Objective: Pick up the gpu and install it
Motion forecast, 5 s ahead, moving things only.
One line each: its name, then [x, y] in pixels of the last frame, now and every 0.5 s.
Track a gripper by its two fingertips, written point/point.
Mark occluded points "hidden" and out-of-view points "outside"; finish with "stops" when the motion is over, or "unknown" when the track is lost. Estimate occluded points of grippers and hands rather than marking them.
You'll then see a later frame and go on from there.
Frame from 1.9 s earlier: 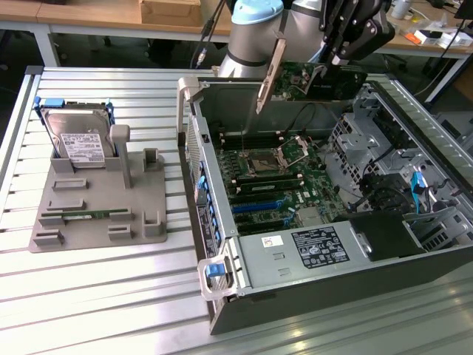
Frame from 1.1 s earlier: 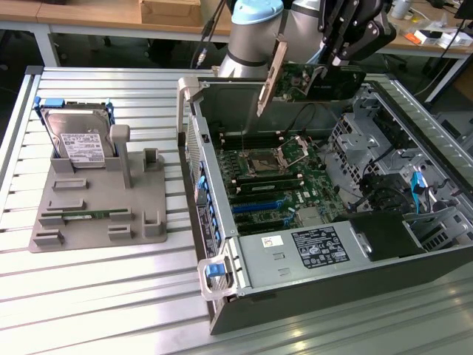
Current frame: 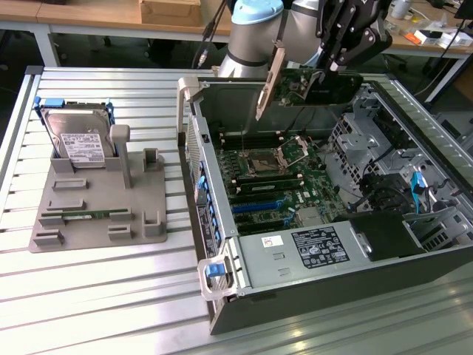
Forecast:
graphics card: [312, 86] [311, 88] [310, 90] [309, 92] [308, 94] [308, 95] [307, 97] [307, 99] stops
gripper: [318, 73]/[323, 80] [317, 75]/[322, 82] [317, 78]/[322, 84] [316, 80]/[321, 87] [315, 82]/[320, 88] [314, 83]/[319, 90] [314, 84]/[319, 91] [313, 86]/[318, 93] stops

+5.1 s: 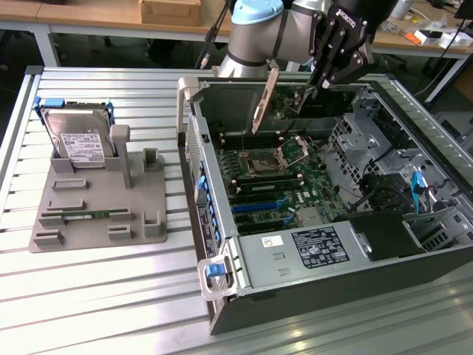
graphics card: [305, 102] [305, 103] [305, 104] [304, 105] [304, 106] [303, 107] [303, 108] [302, 109] stops
gripper: [312, 89]/[316, 96] [311, 90]/[316, 97] [311, 91]/[316, 97] [311, 92]/[315, 98] [310, 93]/[315, 100] [310, 94]/[314, 101] [309, 95]/[314, 102] [309, 97]/[313, 103] stops

